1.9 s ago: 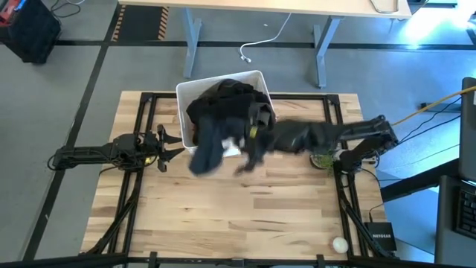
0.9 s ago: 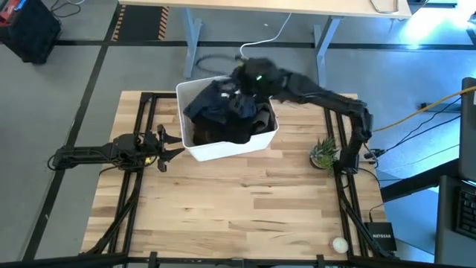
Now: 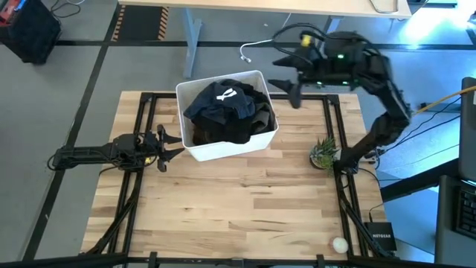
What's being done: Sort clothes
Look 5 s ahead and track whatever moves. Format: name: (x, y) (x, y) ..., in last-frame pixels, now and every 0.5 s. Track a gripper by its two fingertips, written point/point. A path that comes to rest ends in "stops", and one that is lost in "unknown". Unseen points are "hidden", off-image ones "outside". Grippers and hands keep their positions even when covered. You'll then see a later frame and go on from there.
right gripper: (272, 63)/(267, 81) (282, 77)/(284, 98) (284, 103)/(283, 120) (279, 114)/(279, 129) (280, 116)/(279, 130) (284, 121)/(284, 135) (289, 125)/(290, 140) (296, 123)/(294, 135) (297, 125)/(295, 134) (294, 132)/(293, 135) (291, 138)/(291, 139)

